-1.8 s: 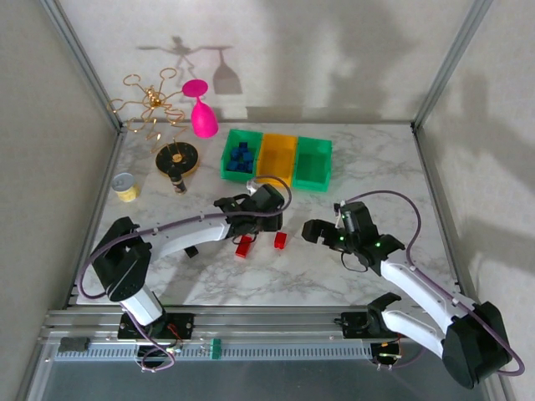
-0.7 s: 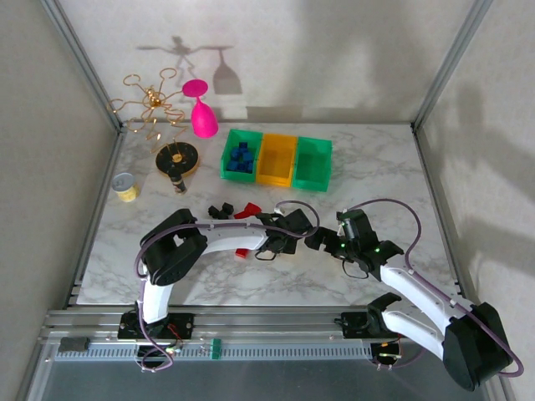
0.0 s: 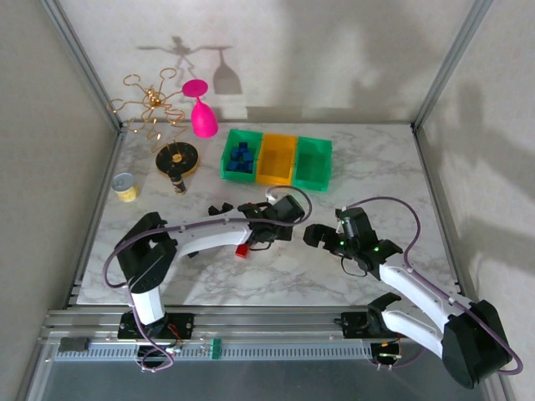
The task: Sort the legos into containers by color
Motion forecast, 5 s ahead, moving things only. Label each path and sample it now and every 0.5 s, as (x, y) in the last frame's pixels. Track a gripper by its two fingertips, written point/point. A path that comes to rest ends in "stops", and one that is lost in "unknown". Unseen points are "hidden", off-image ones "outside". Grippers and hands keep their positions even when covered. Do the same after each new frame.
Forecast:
robot's left gripper: (275, 225)/(284, 226) (262, 173)/(271, 172) (266, 154)/(274, 152) (269, 151)/(282, 149) (265, 151)/(280, 148) (242, 196)/(257, 194) (247, 213)/(263, 213) (254, 223)/(270, 225) (270, 222)/(287, 223) (264, 210)/(282, 212) (260, 218)/(275, 222)
robot's right gripper: (307, 235)/(330, 243) (301, 211)/(324, 215) (296, 199)/(320, 197) (294, 201)/(317, 198) (292, 205)/(316, 202) (296, 218)/(320, 218) (301, 233)/(324, 236) (302, 235)/(325, 238) (306, 232)/(330, 236) (308, 236)/(332, 239) (309, 236)/(332, 239)

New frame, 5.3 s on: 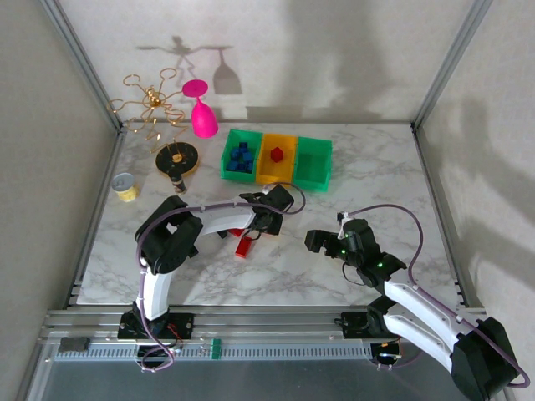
robot's left gripper: (262, 222)/(274, 225) (266, 222)/(272, 224) (267, 192)/(274, 193) (275, 160)/(281, 160) (274, 156)/(285, 156) (261, 168)/(273, 168) (234, 220)/(248, 221) (235, 244)/(252, 245) (238, 250)/(250, 251) (241, 248)/(250, 248) (259, 200)/(268, 200)
robot's right gripper: (309, 236)/(333, 239) (309, 236)/(333, 240) (313, 225)/(337, 231) (311, 217)/(335, 223) (312, 214)/(336, 220) (307, 214)/(331, 217) (294, 238)/(317, 239) (293, 242)/(316, 243) (294, 241)/(316, 243) (294, 240)/(316, 242) (301, 215)/(322, 220)

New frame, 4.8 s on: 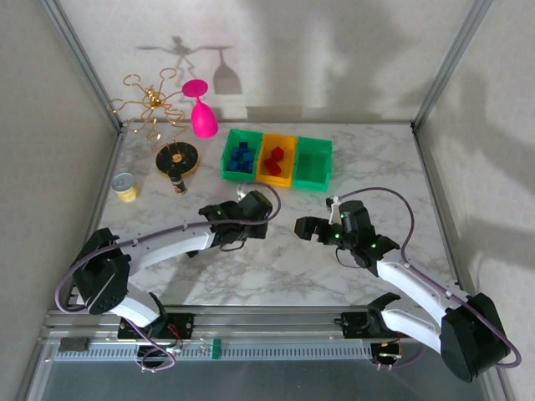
robot's left gripper: (252, 222)/(261, 223) (266, 178)/(275, 179) (273, 164)/(284, 164) (264, 166)/(277, 166) (239, 203)/(254, 203) (236, 226)/(253, 225) (234, 236)/(252, 232) (233, 232)/(251, 228) (225, 226)/(240, 222) (226, 226)/(237, 223) (228, 228)/(236, 226)
robot's right gripper: (296, 225)/(318, 228) (305, 212)/(326, 217) (306, 210)/(328, 216) (305, 212)/(327, 217) (286, 230)/(307, 229) stops

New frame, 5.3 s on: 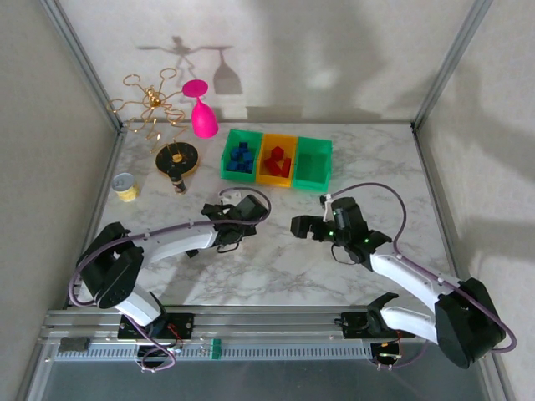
robot's left gripper: (235, 223)/(244, 221) (271, 176)/(279, 175) (273, 162)/(284, 160) (262, 166)/(276, 165) (238, 204)/(255, 205) (232, 211)/(252, 214) (230, 214)/(248, 218) (238, 209)/(253, 212) (241, 213)/(253, 216) (242, 215)/(250, 217) (246, 202)/(254, 203)
robot's right gripper: (293, 223)/(316, 225) (313, 205)/(335, 212) (315, 205)/(337, 212) (312, 208)/(334, 212) (294, 228)/(316, 230) (297, 230)/(319, 233) (297, 230)/(320, 233) (297, 230)/(319, 232) (297, 230)/(319, 233) (296, 229)/(319, 232) (298, 219)/(322, 222)

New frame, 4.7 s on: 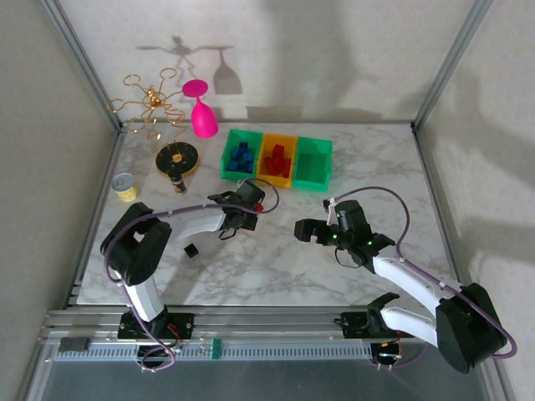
small red lego brick: (255, 207) (255, 207) (255, 207) (255, 207) (255, 207) hidden hidden hidden hidden (277, 164) hidden
robot's left gripper: (241, 215)/(249, 217) (261, 179)/(270, 179) (276, 158)/(284, 158) (270, 151)/(285, 150) (225, 172)/(247, 168) (200, 211)/(229, 204) (197, 221)/(225, 212) (195, 223)/(223, 213) (198, 217)/(225, 207) (209, 208)/(236, 198) (211, 204)/(238, 195)
robot's right gripper: (296, 228)/(319, 230) (303, 210)/(327, 214) (308, 205)/(332, 210) (303, 207)/(328, 209) (277, 210)/(301, 205) (257, 209)/(276, 200) (249, 209)/(264, 200) (252, 207)/(259, 203) (255, 180)/(263, 177) (275, 152)/(285, 150) (269, 153)/(283, 150)

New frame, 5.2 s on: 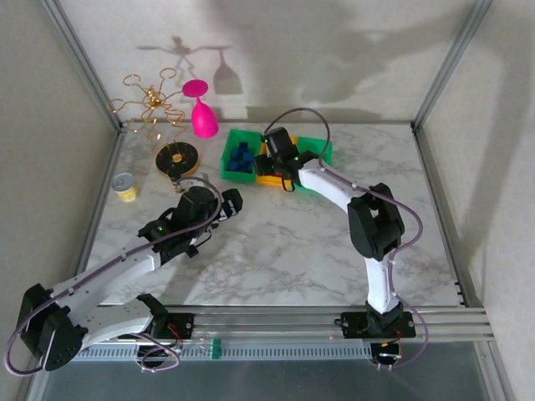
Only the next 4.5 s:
black lego brick: hidden (229, 206) (229, 206) (229, 206) (232, 207) hidden hidden hidden hidden (309, 170)
robot's left gripper: (207, 203)/(234, 194) (191, 220)/(218, 209) (185, 229)/(212, 216) (184, 229)/(211, 217) (184, 229)/(212, 217) (185, 226)/(212, 213) (213, 221)/(239, 213) (236, 218)/(262, 212) (235, 214)/(262, 208) (213, 214)/(240, 205)
robot's right gripper: (260, 164)/(277, 160) (239, 188)/(258, 183) (229, 204)/(244, 196) (227, 207)/(238, 199) (229, 205)/(233, 201) (242, 202)/(247, 199) (296, 181)/(302, 181) (312, 168)/(320, 168) (305, 161)/(319, 161) (260, 190)/(276, 187)

